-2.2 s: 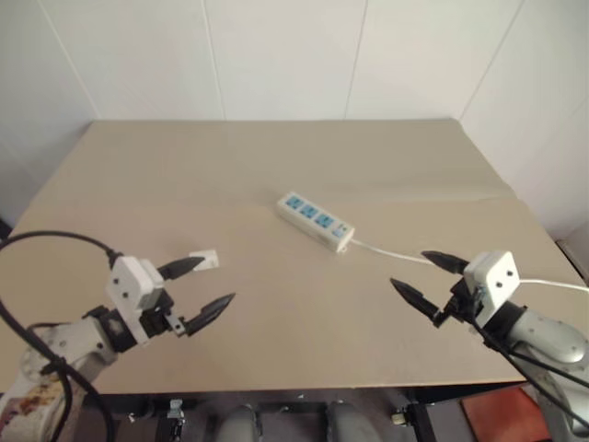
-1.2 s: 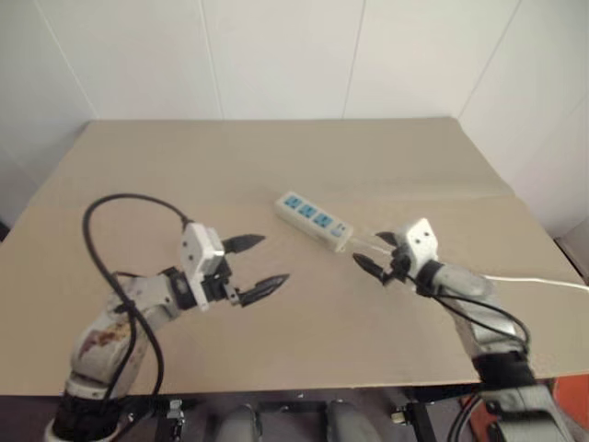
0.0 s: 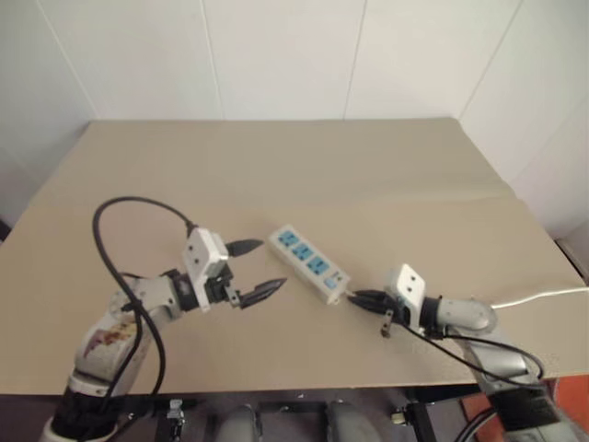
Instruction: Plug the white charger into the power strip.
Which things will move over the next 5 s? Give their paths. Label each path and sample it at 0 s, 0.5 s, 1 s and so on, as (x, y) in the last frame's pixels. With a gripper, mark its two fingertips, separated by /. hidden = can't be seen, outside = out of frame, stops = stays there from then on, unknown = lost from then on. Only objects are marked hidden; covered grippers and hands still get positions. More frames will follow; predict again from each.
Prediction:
white power strip with blue sockets: (309, 264) (306, 268) (306, 268) (306, 268) (304, 268) (300, 267) (301, 268) (300, 268) (293, 269) (291, 273) (294, 279)
left gripper: (264, 242)/(287, 279) (264, 244)/(287, 281) (265, 246)/(286, 283) (265, 248)/(286, 285) (265, 249)/(286, 287) (264, 249)/(285, 287) (264, 250)/(285, 289) (263, 252)/(285, 290) (262, 252)/(283, 292) (245, 238)/(265, 278) (214, 209)/(225, 249)
right gripper: (352, 292)/(347, 297) (347, 282)/(336, 293) (342, 268)/(322, 286) (337, 262)/(313, 285) (333, 264)/(310, 288) (330, 263)/(307, 287) (332, 266)/(308, 291) (330, 267)/(306, 292) (322, 266)/(300, 289) (321, 266)/(302, 292) (325, 268)/(309, 298)

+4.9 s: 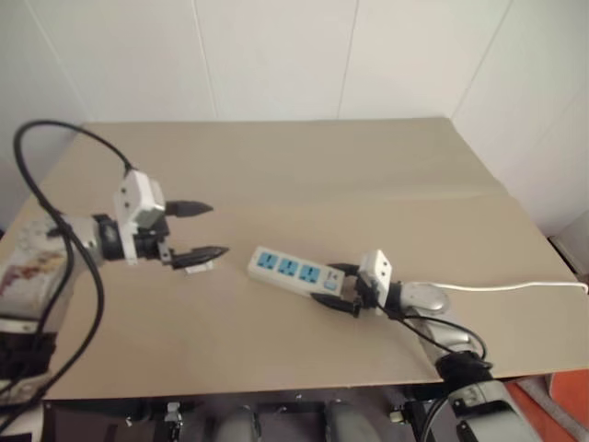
white power strip with blue sockets: (295, 274) (290, 297) (286, 298) stops
white charger: (198, 263) (196, 262) (193, 262) (193, 262) (193, 262) (193, 262) (197, 260) (235, 237) (293, 231) (306, 282) (306, 287)
left gripper: (214, 208)/(230, 249) (214, 212)/(202, 252) (210, 228)/(199, 263) (203, 237)/(196, 270) (203, 244)/(199, 275) (208, 250)/(206, 283) (214, 254)/(212, 269) (251, 224)/(251, 239) (306, 215)/(309, 231) (319, 269)/(320, 286) (320, 274)/(321, 290)
right gripper: (327, 265)/(309, 294) (318, 280)/(310, 316) (314, 280)/(307, 316) stops

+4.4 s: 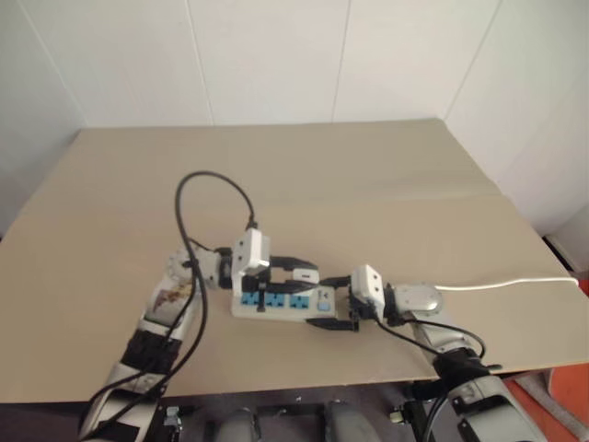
white power strip with blue sockets: (284, 300) (285, 301) (286, 302) (286, 302) (286, 302) (286, 302) (285, 305) (285, 307) (284, 309) (289, 314) (298, 316)
white charger: (306, 281) (306, 286) (306, 291) (306, 294) (306, 293) (305, 297) (302, 304) (300, 306) (301, 308) (306, 311) (317, 313)
left gripper: (318, 268)/(320, 285) (319, 273)/(321, 290) (321, 278)/(322, 294) (320, 279)/(321, 296) (319, 278)/(320, 296) (318, 283)/(318, 300) (314, 290)/(315, 308) (313, 291)/(313, 309) (298, 286)/(295, 326) (260, 259)/(258, 305) (231, 265)/(235, 309)
right gripper: (314, 284)/(305, 320) (315, 284)/(305, 320) (315, 284)/(306, 320) (316, 285)/(306, 320) (316, 285)/(307, 321) (316, 285)/(307, 322) (314, 287)/(307, 324) (313, 289)/(307, 325) (312, 290)/(306, 327) (318, 294)/(311, 338) (374, 292)/(370, 333)

